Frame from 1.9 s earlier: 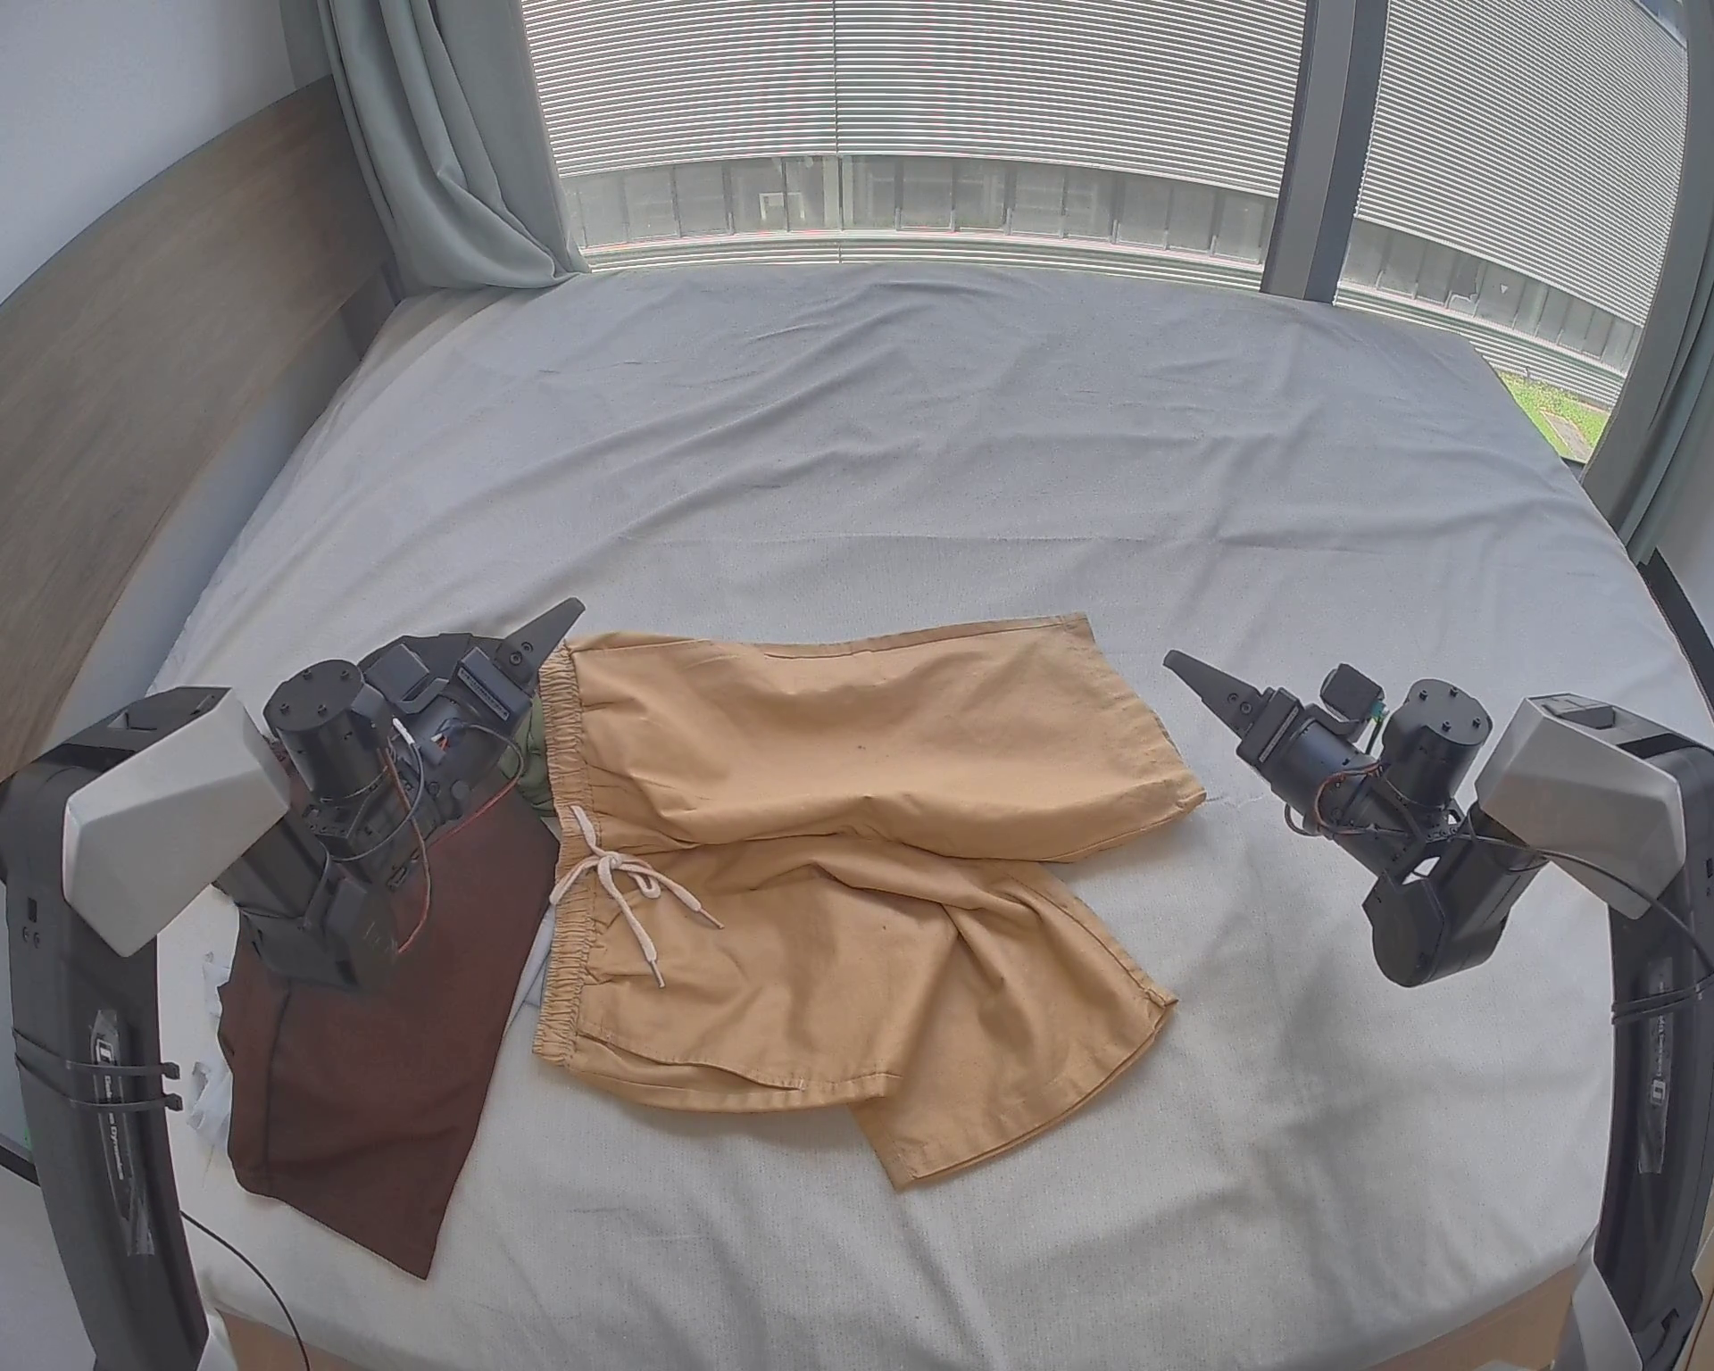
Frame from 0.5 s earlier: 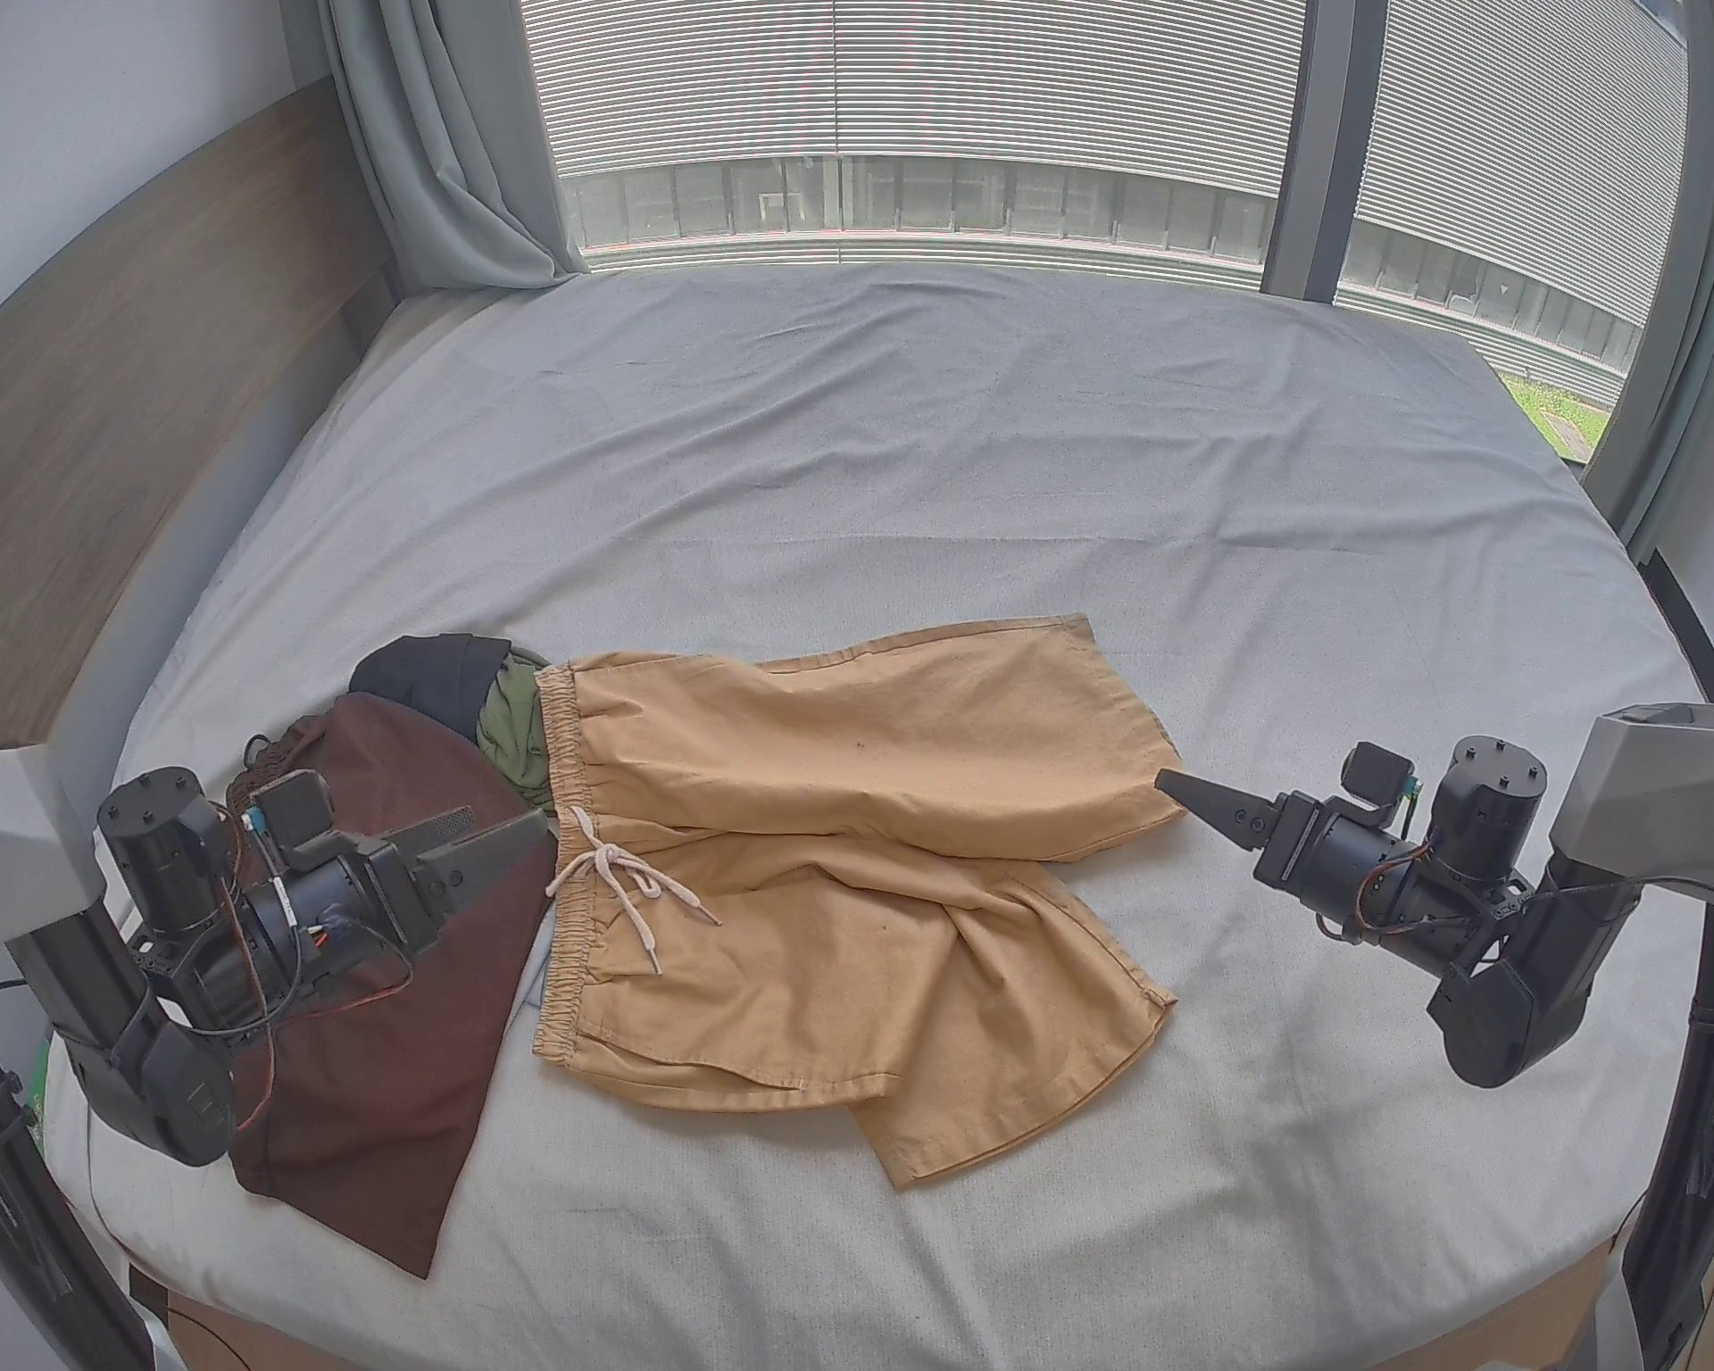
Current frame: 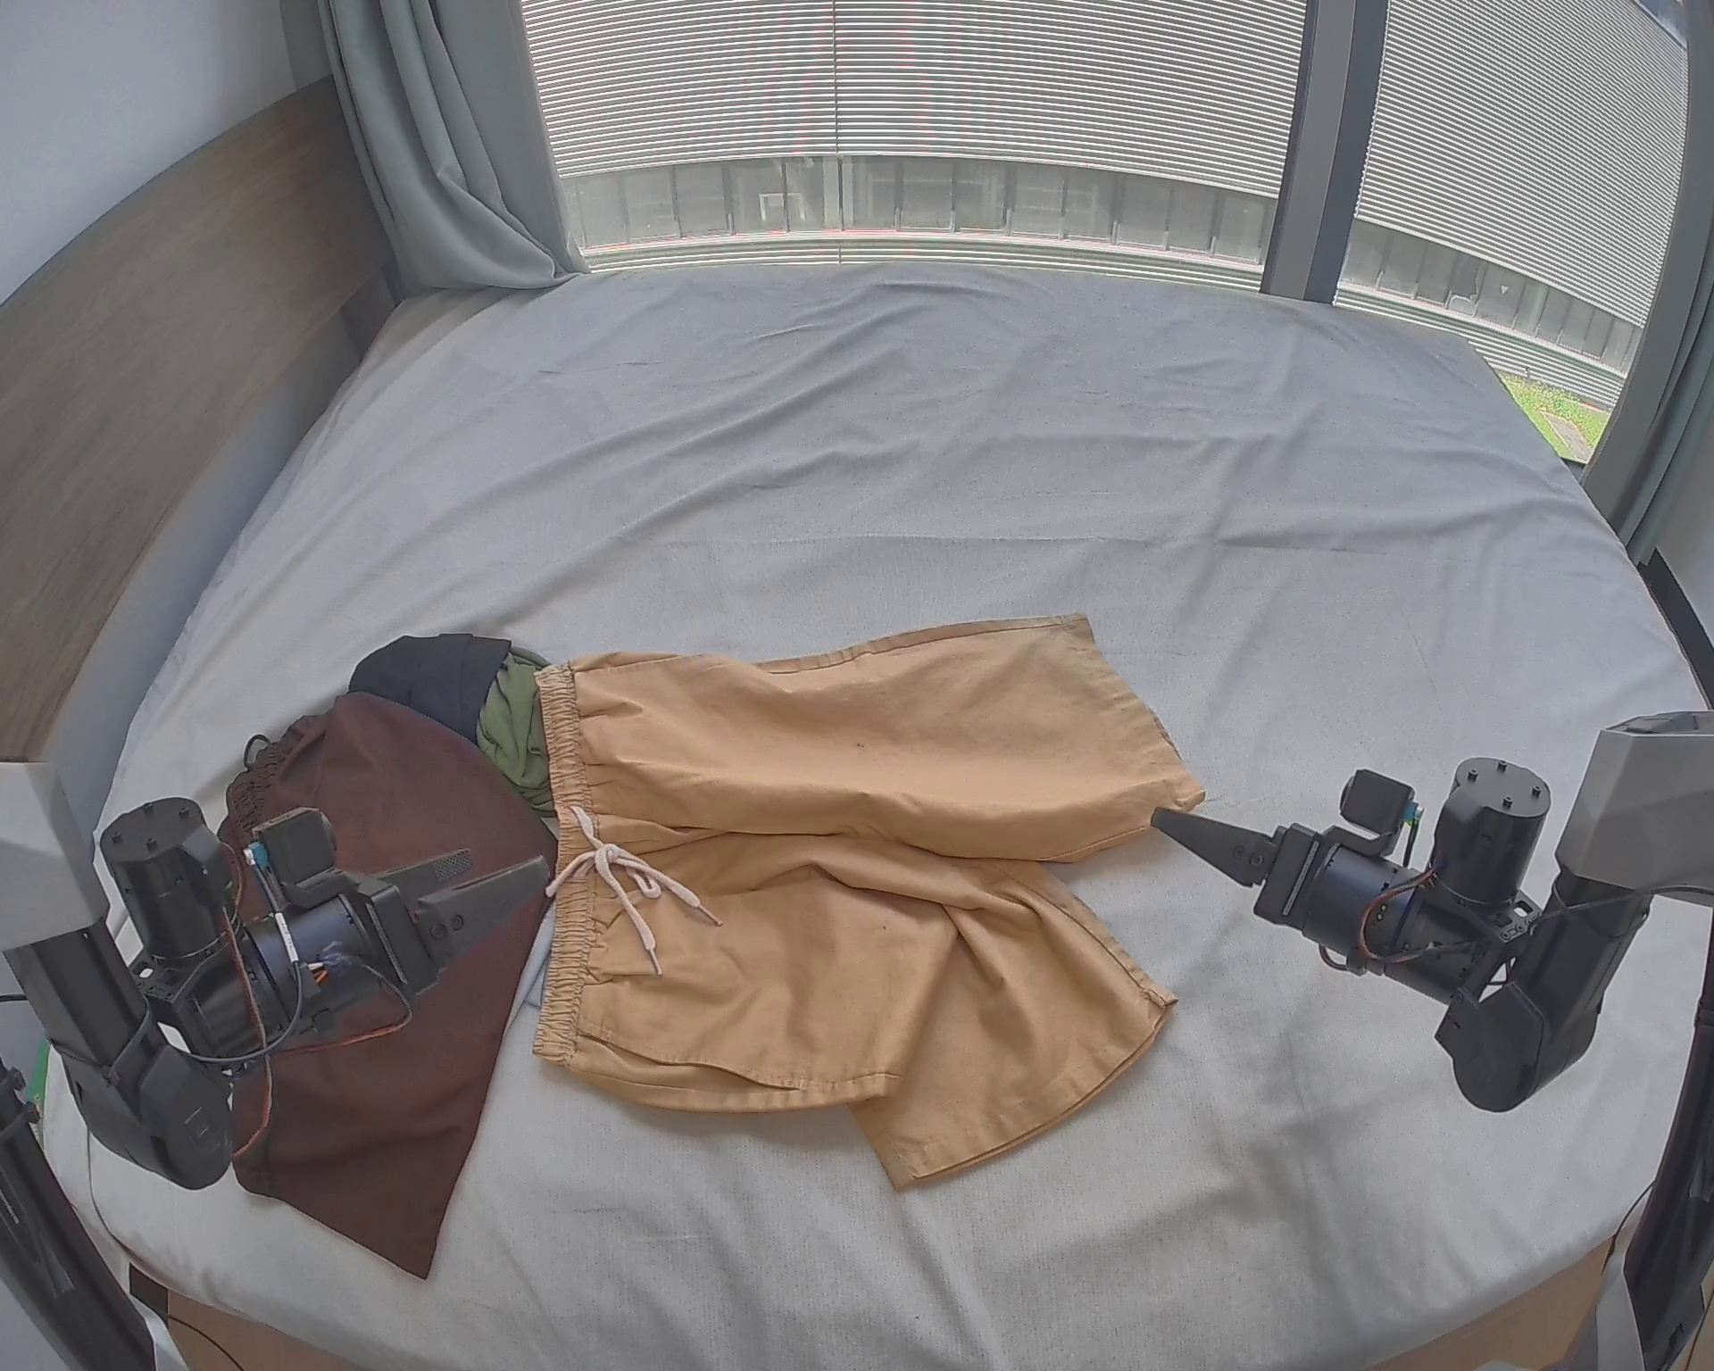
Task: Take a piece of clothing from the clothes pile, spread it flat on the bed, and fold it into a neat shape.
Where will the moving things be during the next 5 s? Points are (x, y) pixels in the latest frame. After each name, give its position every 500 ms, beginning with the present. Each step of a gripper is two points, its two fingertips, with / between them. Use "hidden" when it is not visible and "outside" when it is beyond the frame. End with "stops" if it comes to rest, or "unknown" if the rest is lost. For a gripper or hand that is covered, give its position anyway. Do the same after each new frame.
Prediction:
robot's left gripper: (470, 860)/(541, 872) (484, 902)/(559, 930) (488, 908)/(563, 935) (490, 909)/(565, 937) (491, 909)/(565, 937) (491, 913)/(566, 940) (491, 916)/(566, 942) (506, 908)/(573, 939) (499, 906)/(560, 939) stops
robot's right gripper: (1159, 813)/(1212, 832) (1156, 929)/(1214, 945) (1140, 973)/(1196, 1002) (1122, 988)/(1177, 1020) (1136, 1001)/(1139, 1003) (1184, 918)/(1187, 921) (1190, 842)/(1193, 845) (1188, 822)/(1191, 824) (1171, 806)/(1200, 830) (1175, 790)/(1228, 832) (1159, 807)/(1218, 833)

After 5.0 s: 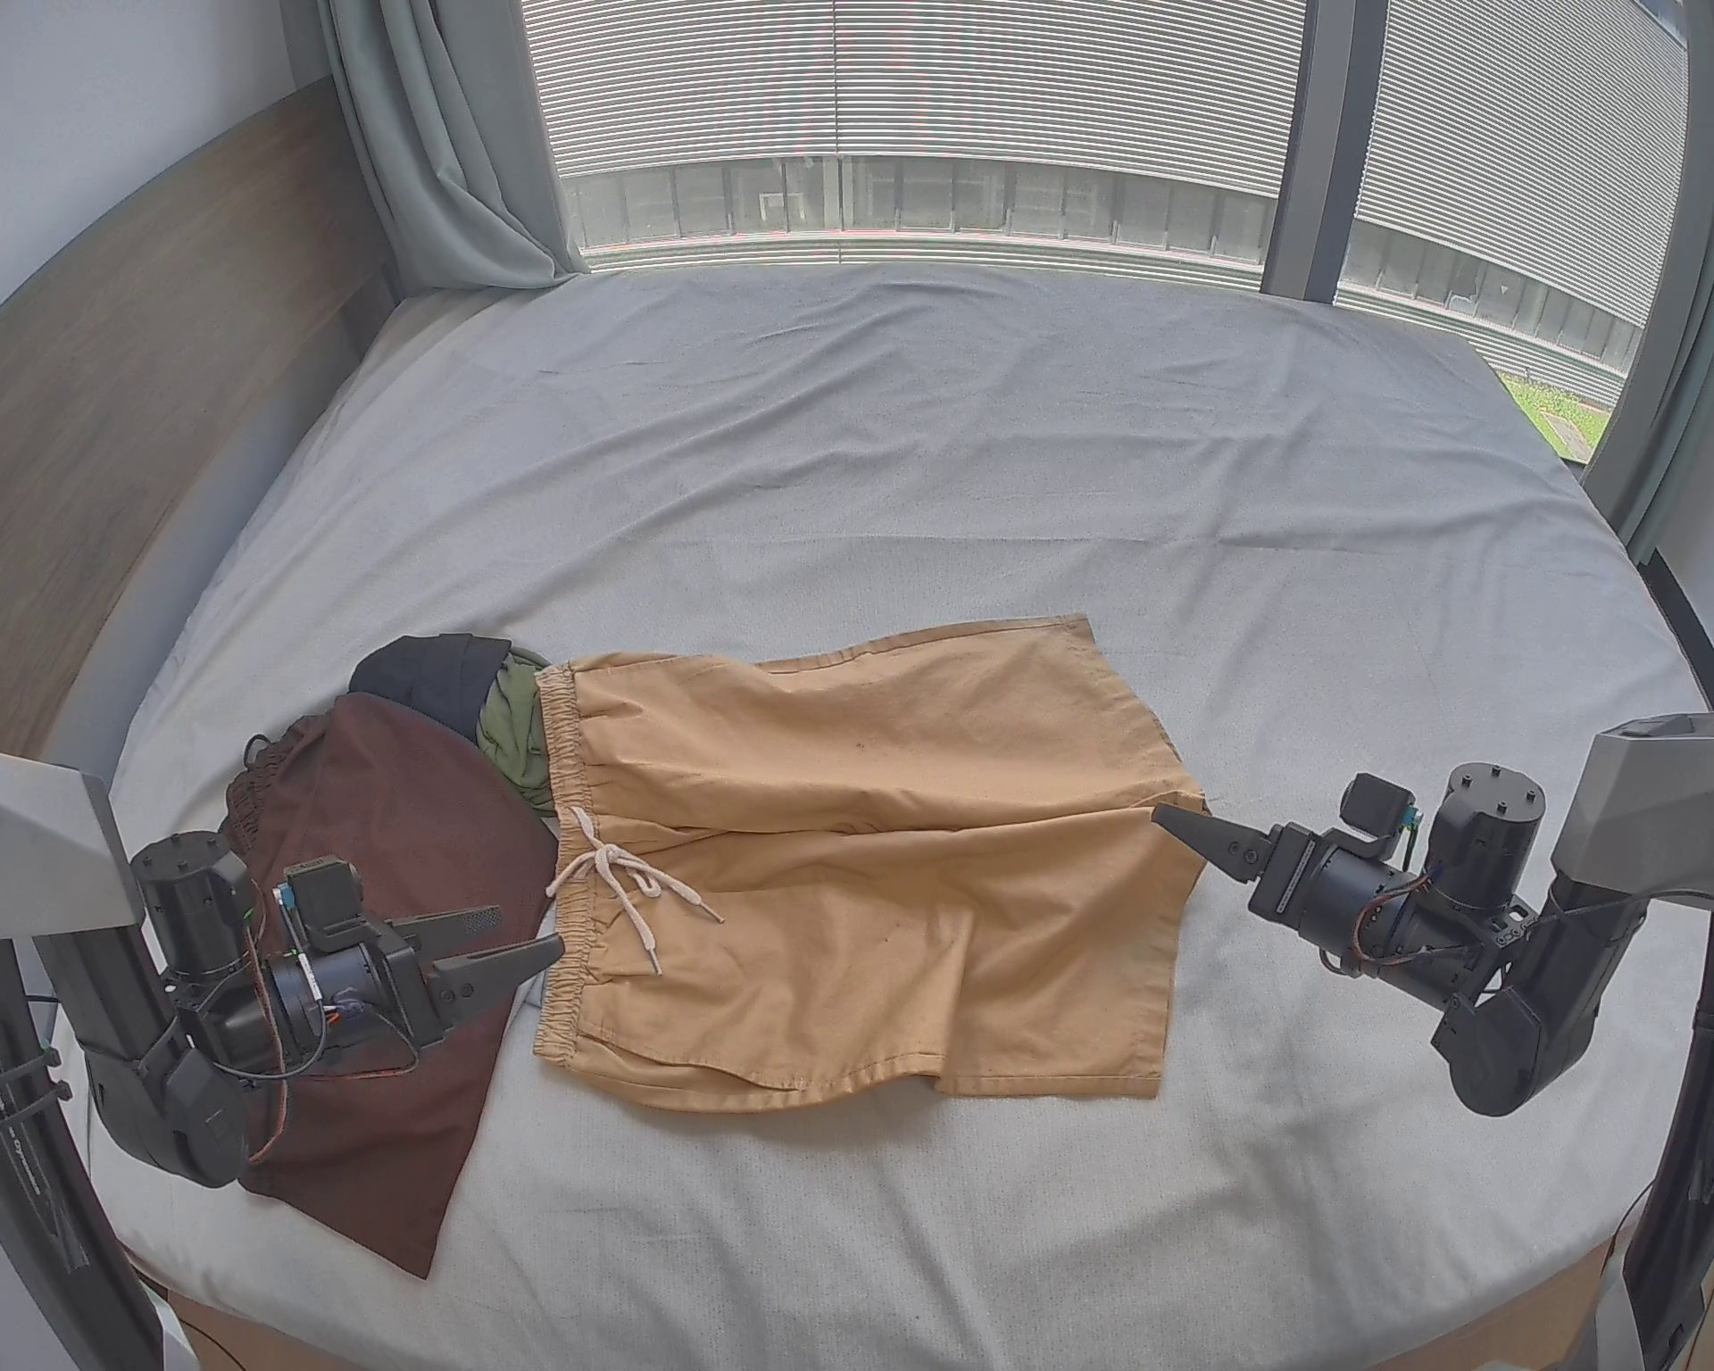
tan drawstring shorts: (870, 868) (870, 868) (870, 868) (870, 868) (870, 868) (870, 868) (870, 868) (870, 868) (871, 871) (876, 886) (880, 901)
robot's left gripper: (498, 916)/(557, 947) (505, 948)/(562, 970) (525, 1005)/(582, 1020) (540, 1039)/(597, 1050) (558, 1046)/(601, 1051) (580, 1050)/(584, 1050) (579, 1046)/(584, 1047) (579, 1046)/(583, 1046) (578, 1044)/(583, 1045) (577, 1045)/(581, 1045) (564, 1059)/(568, 1060)
robot's right gripper: (1159, 807)/(1218, 833) (1150, 797)/(1208, 822) (1147, 798)/(1206, 822) (1147, 798)/(1206, 823) (1148, 805)/(1207, 828) (1152, 985)/(1221, 969) (1147, 1059)/(1217, 1046) (1101, 1057)/(1169, 1056) (1086, 1063)/(1148, 1062) (1123, 1065)/(1127, 1065) (1165, 1094)/(1169, 1093)

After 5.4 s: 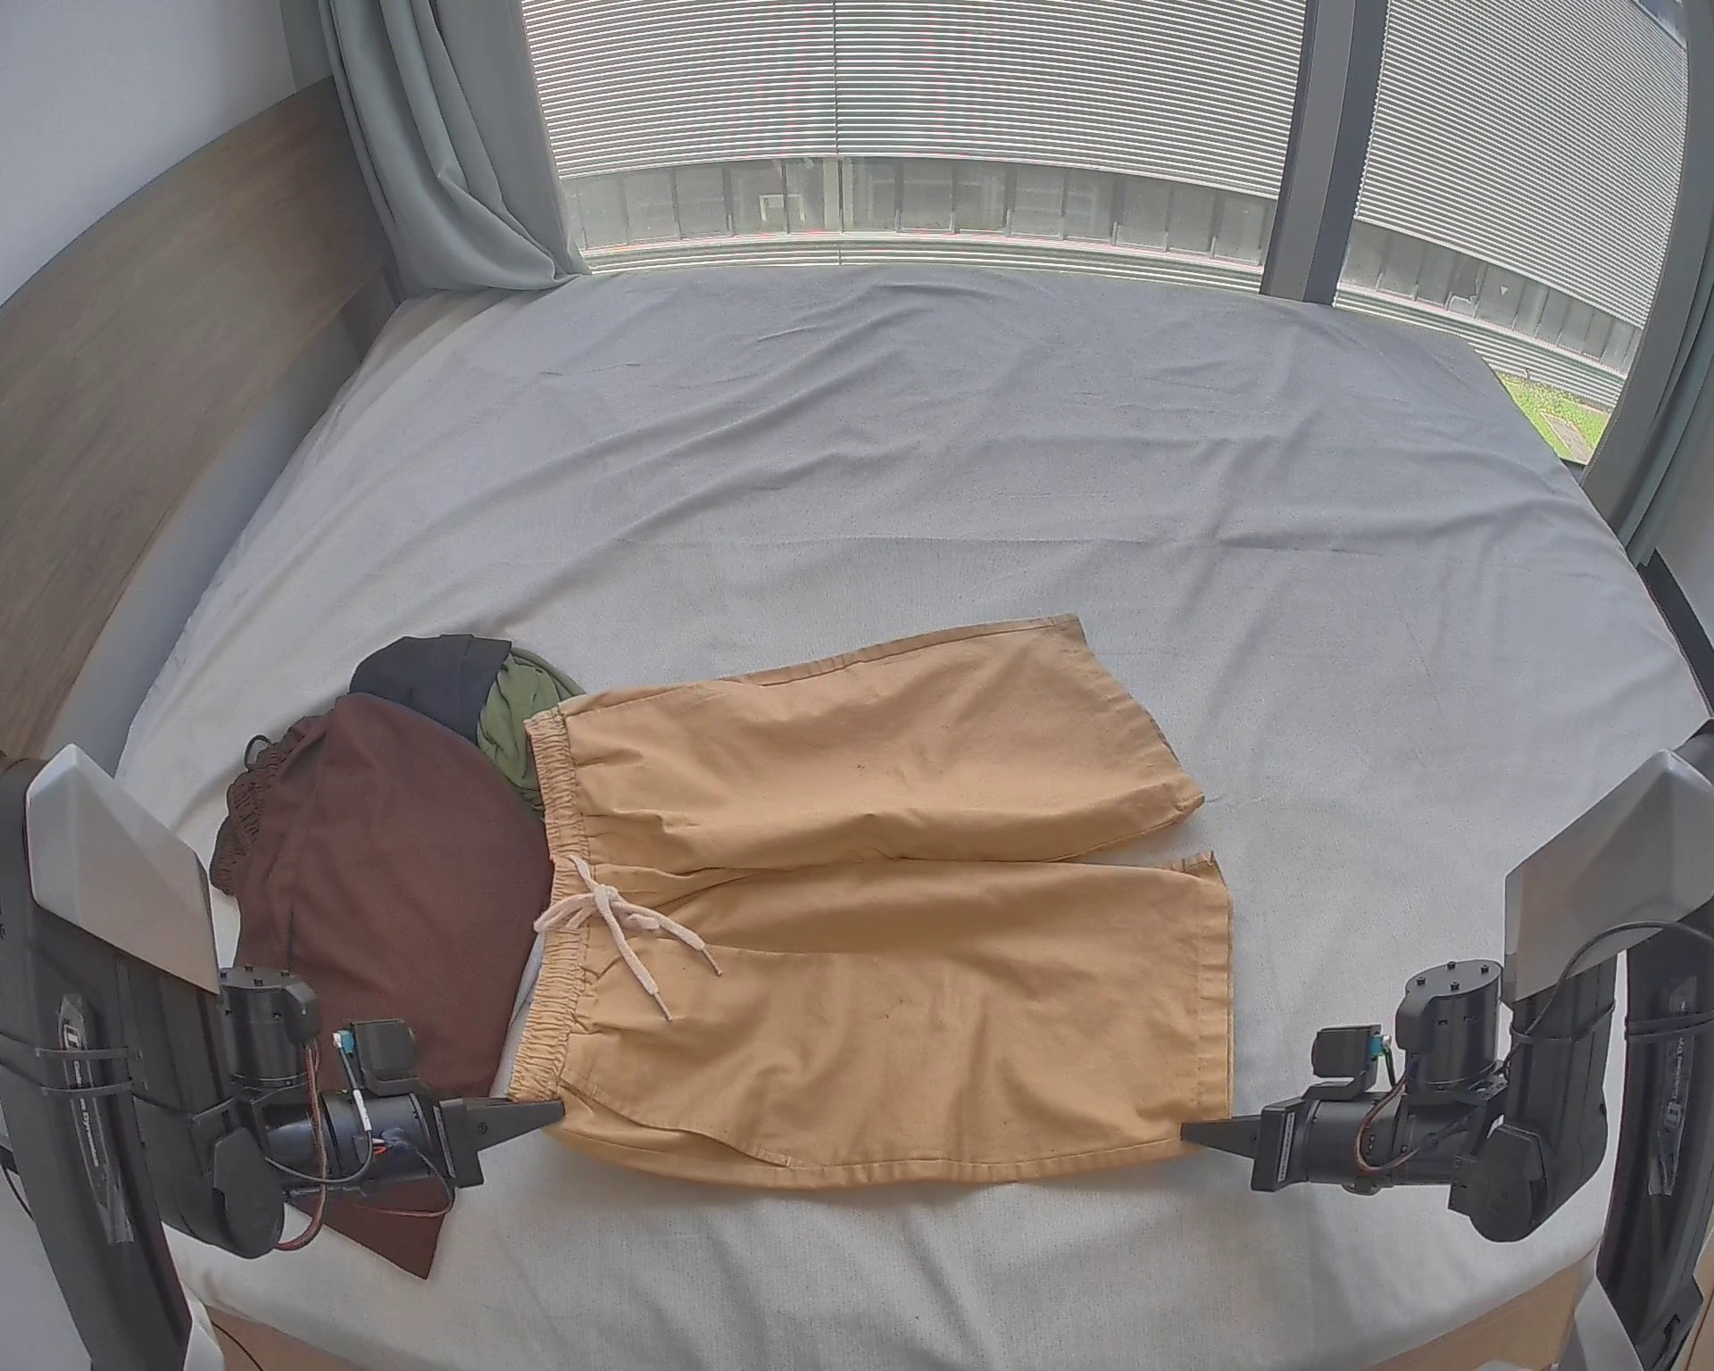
tan drawstring shorts: (884, 913) (882, 943) (875, 952) (869, 955) (868, 940) (858, 907) (848, 866) (846, 835) (852, 820) (859, 808) (866, 795)
robot's left gripper: (555, 1111)/(560, 1112) (546, 1150)/(550, 1153) (534, 1156)/(537, 1160) (524, 1172)/(526, 1177) (522, 1108)/(524, 1111) (535, 1004)/(537, 1007) (524, 962)/(527, 965) (524, 928)/(527, 929) (526, 922)/(529, 923) (514, 897)/(517, 897) (497, 865)/(499, 864)
robot's right gripper: (1185, 1127)/(1190, 1126) (1202, 1157)/(1206, 1155) (1208, 1155)/(1212, 1153) (1206, 1161)/(1210, 1158) (1215, 1093)/(1219, 1091) (1222, 980)/(1225, 978) (1231, 886)/(1234, 885) (1230, 767)/(1232, 767) (1235, 729)/(1237, 729) (1231, 697)/(1234, 698) (1206, 629)/(1209, 630)

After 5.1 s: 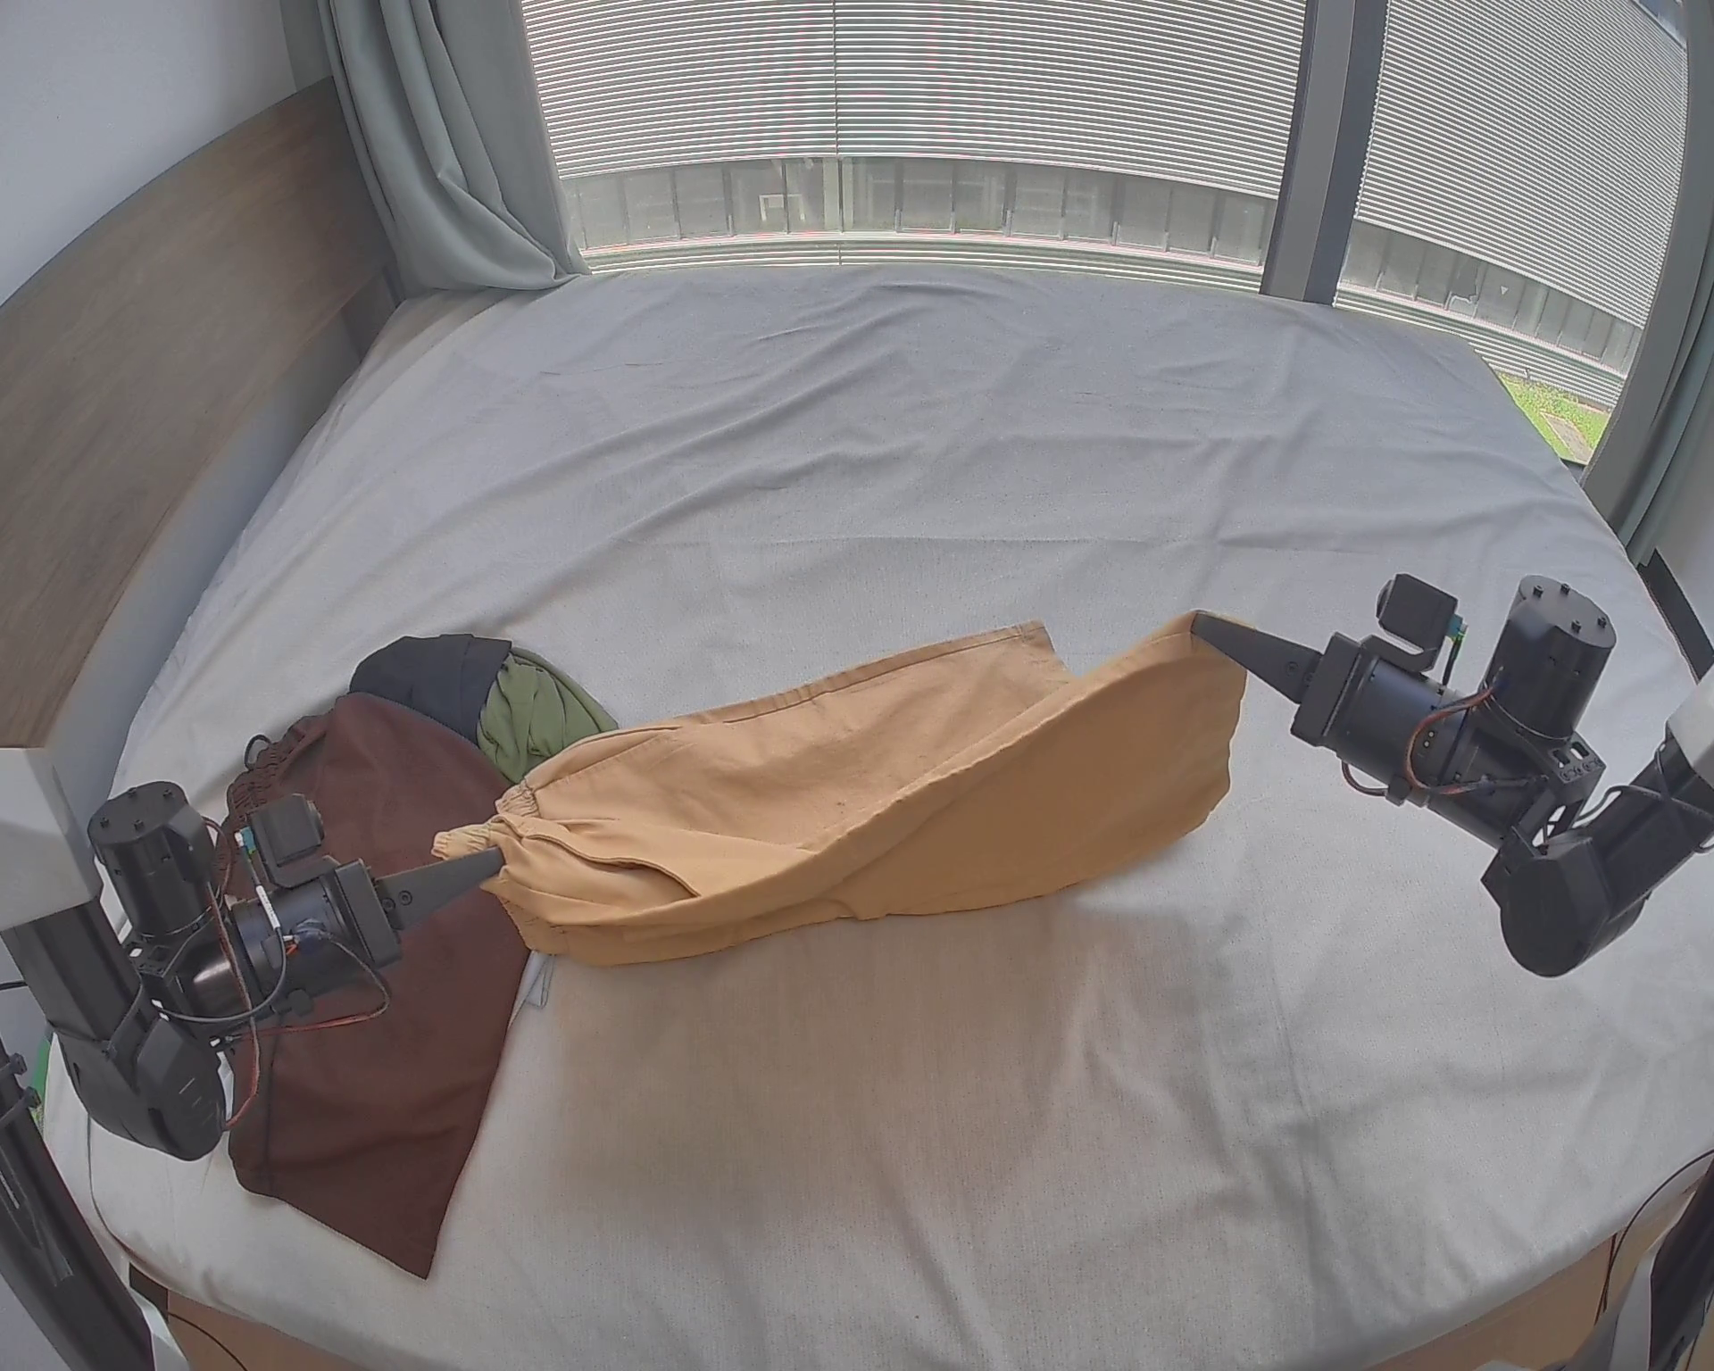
tan drawstring shorts: (868, 793) (861, 794) (861, 798) (870, 804) (870, 799) (862, 791) (847, 795) (831, 795) stops
robot's left gripper: (495, 861)/(497, 860) (498, 845)/(500, 844) (508, 853)/(511, 851) (510, 856)/(512, 854) (510, 855)/(513, 854) (502, 840)/(505, 837) (499, 825)/(502, 823) (481, 834)/(526, 802) (446, 809)/(493, 774) (440, 794)/(488, 760) (443, 800)/(494, 773)
robot's right gripper: (1198, 618)/(1201, 619) (1155, 596)/(1158, 598) (1134, 614)/(1137, 616) (1180, 646)/(1184, 648) (1194, 627)/(1197, 629) (1121, 568)/(1125, 570) (1078, 590)/(1081, 591) (1048, 584)/(1099, 604) (1044, 595)/(1108, 619) (1052, 628)/(1118, 652) (1043, 765)/(1112, 782)

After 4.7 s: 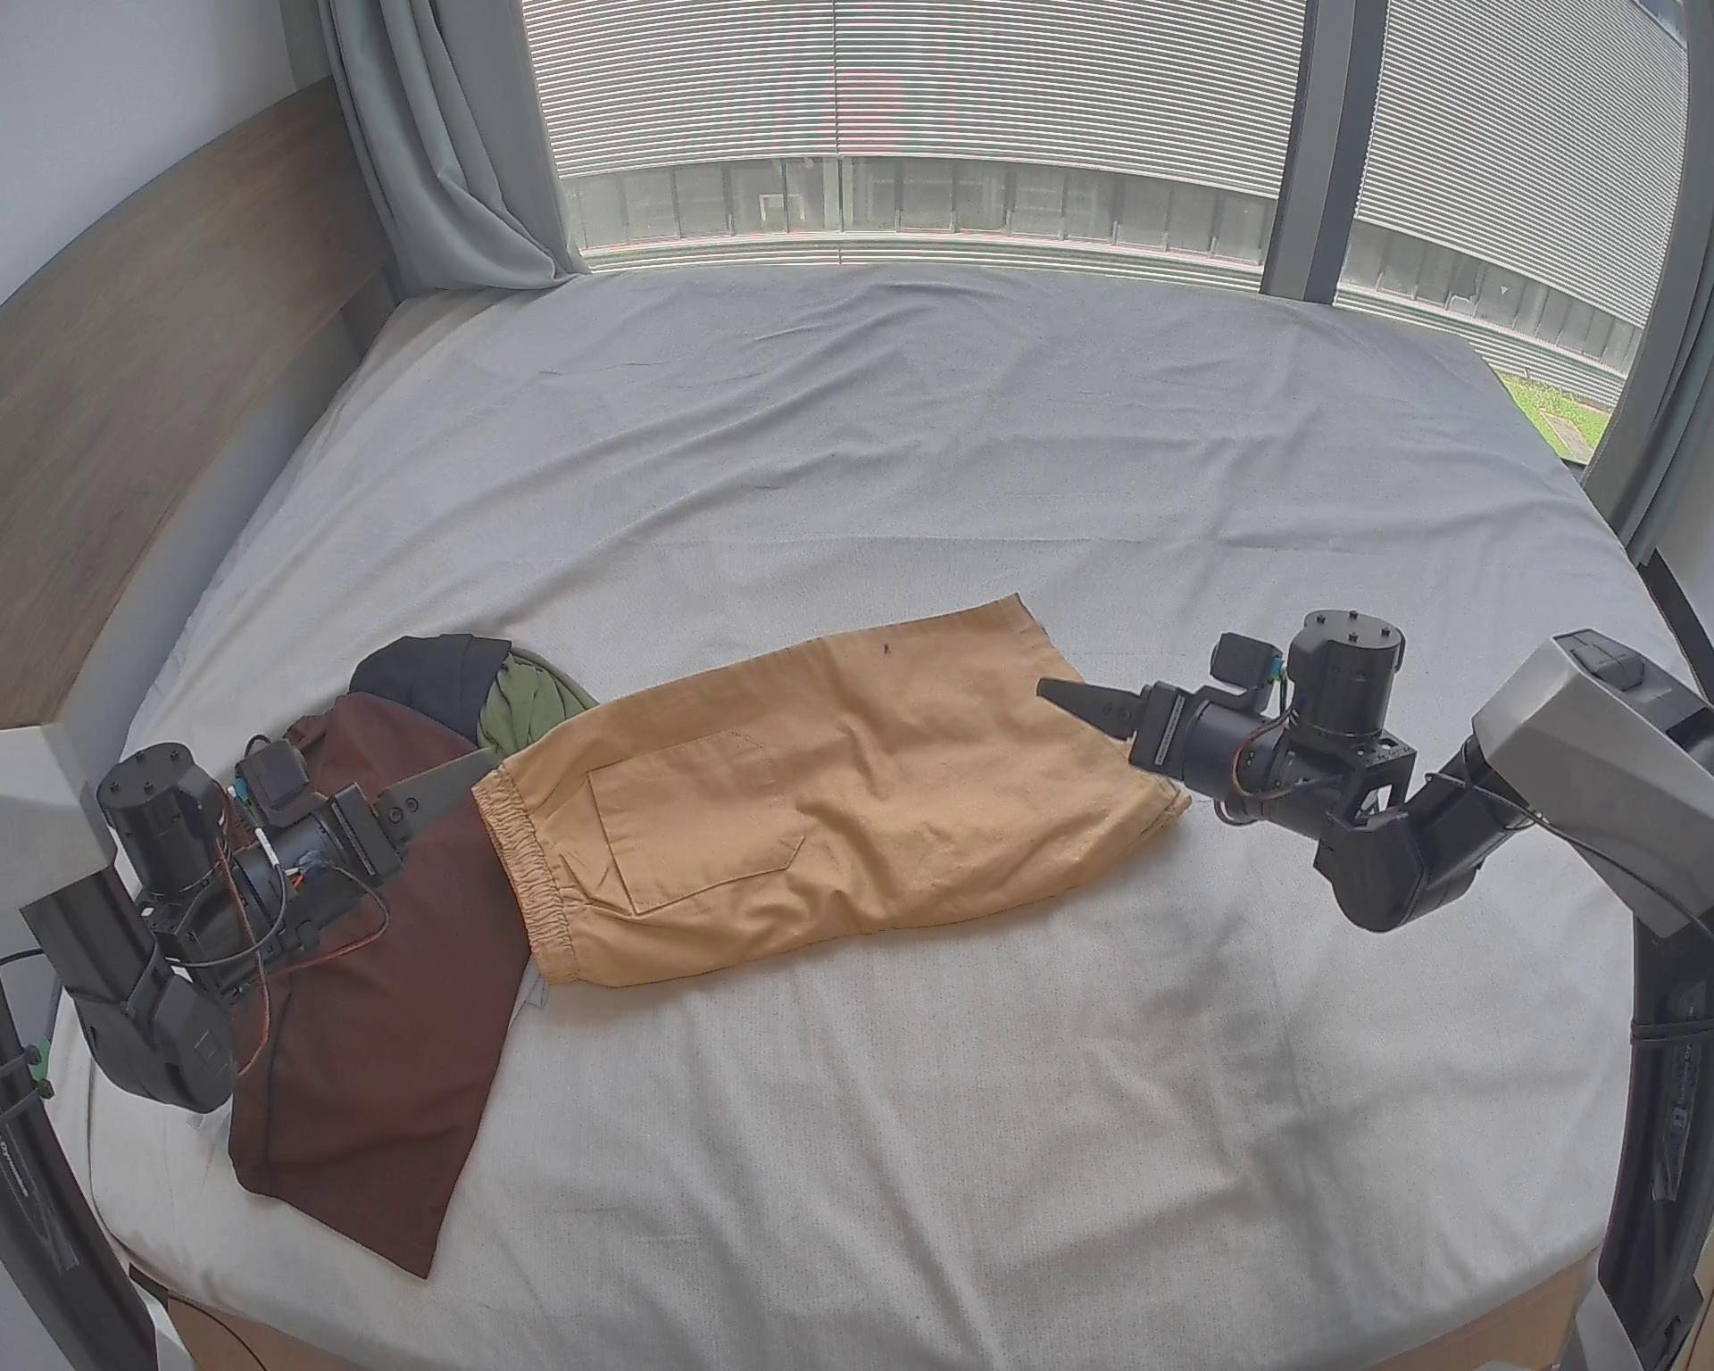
tan drawstring shorts: (825, 795) (825, 795) (825, 795) (825, 795) (825, 795) (825, 795) (829, 800) (864, 848) (906, 906) (941, 955) (945, 964)
robot's left gripper: (442, 795)/(490, 763) (439, 811)/(491, 791) (428, 823)/(487, 820) (427, 818)/(486, 816) (426, 816)/(484, 814) (429, 819)/(488, 816) (437, 819)/(494, 818) (449, 825)/(504, 826) (455, 830)/(510, 833) (459, 829)/(512, 836) (463, 814)/(516, 822)
robot's right gripper: (1044, 684)/(1111, 706) (1052, 803)/(1120, 816) (1059, 860)/(1127, 871) (1034, 870)/(1105, 881) (999, 863)/(1072, 876) (947, 822)/(1021, 842) (979, 858)/(987, 860) (1002, 883)/(1011, 885) (1063, 959)/(1073, 961) (1105, 1051)/(1115, 1053) (1086, 1075)/(1140, 1080)

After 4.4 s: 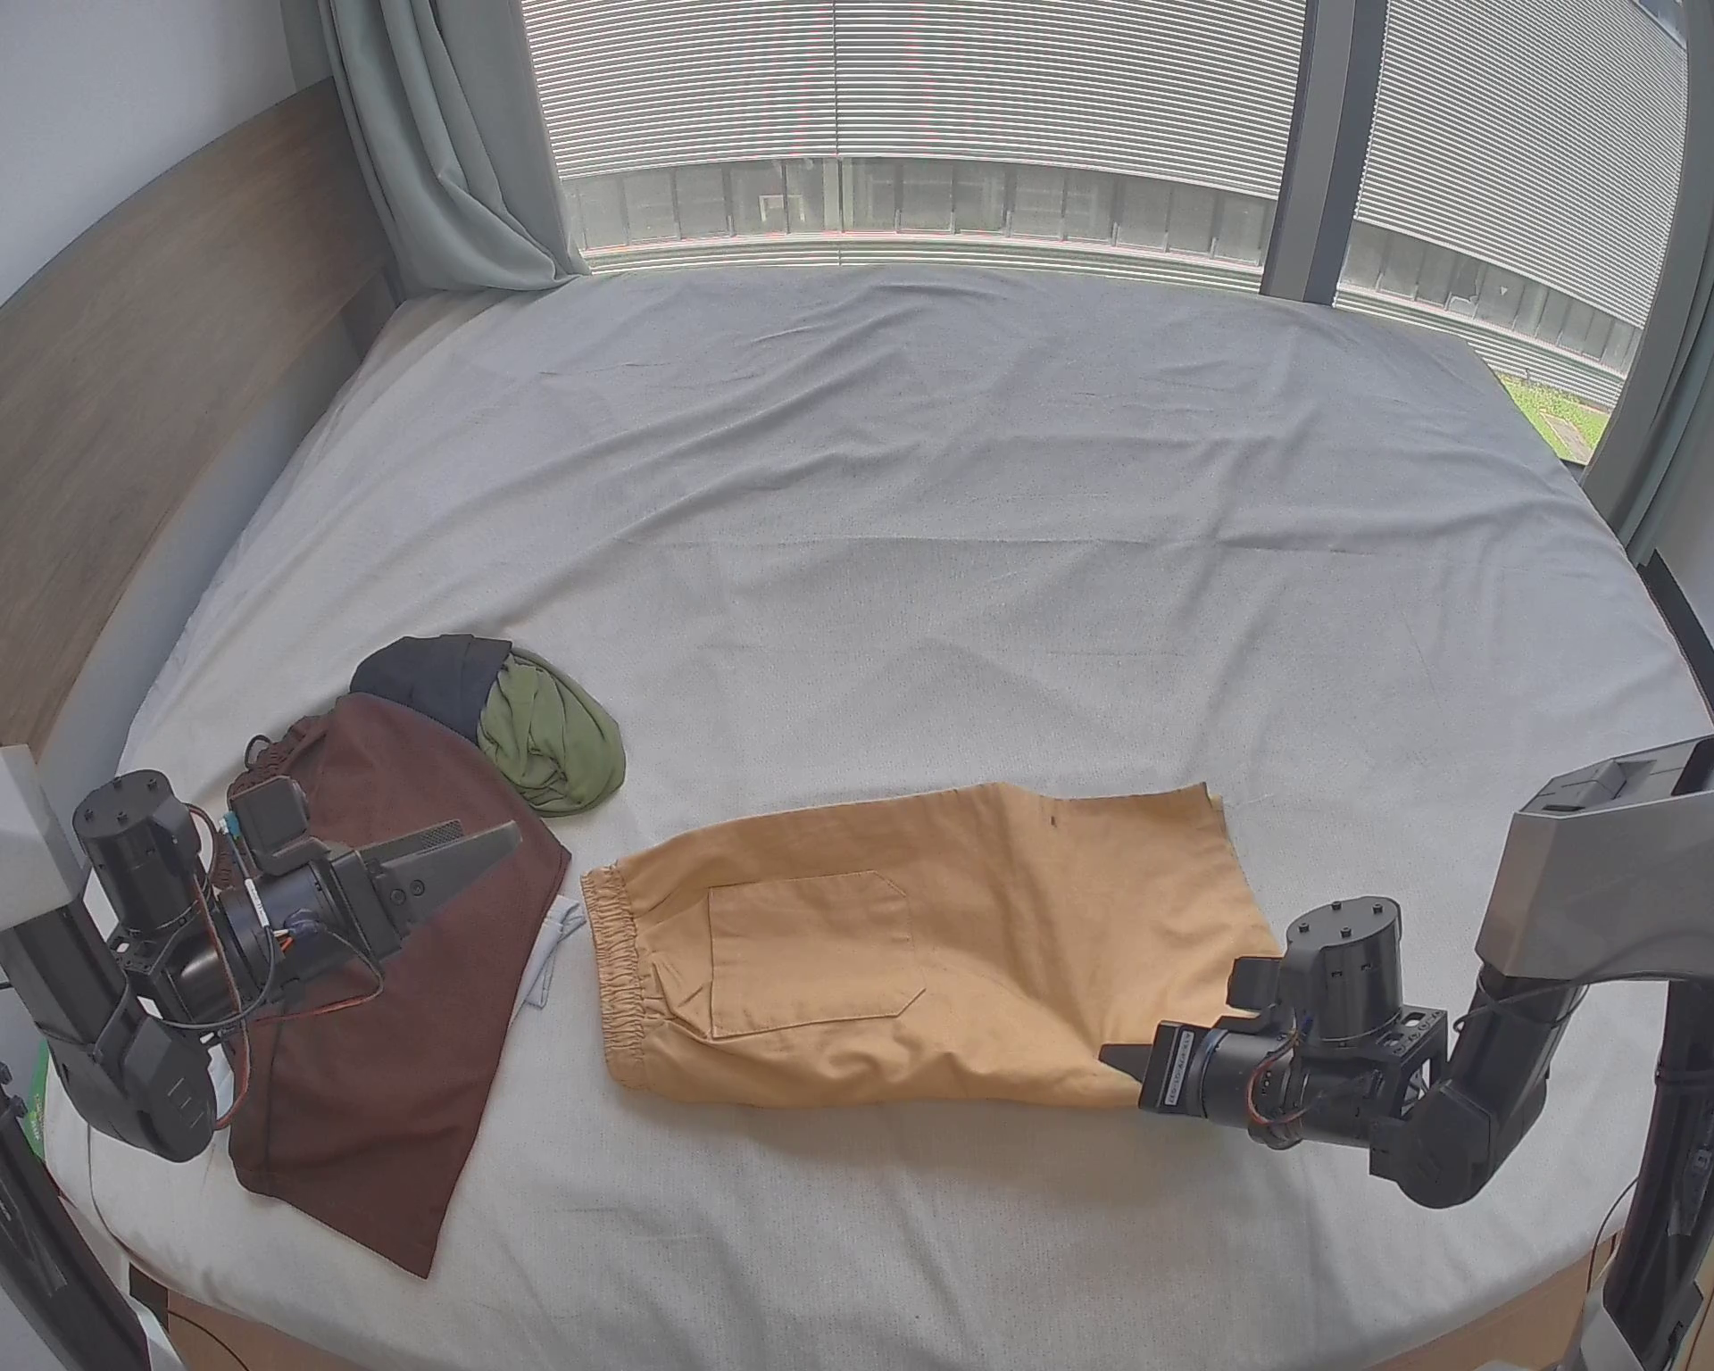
robot's left gripper: (458, 830)/(511, 836) (462, 816)/(516, 823) (462, 810)/(516, 820) (458, 802)/(512, 813) (474, 811)/(528, 825) (501, 858)/(548, 879) (545, 951)/(594, 960) (576, 997)/(636, 1000) (618, 1014)/(682, 1016) (654, 1006)/(704, 1004) (661, 1010)/(669, 1011)
robot's right gripper: (1103, 1048)/(1114, 1050) (1098, 1062)/(1121, 1064) (1073, 1156)/(1161, 1150) (1045, 1203)/(1129, 1173) (1082, 1079)/(1142, 1047) (1162, 950)/(1199, 941) (1200, 889)/(1233, 893) (1212, 881)/(1244, 887) stops

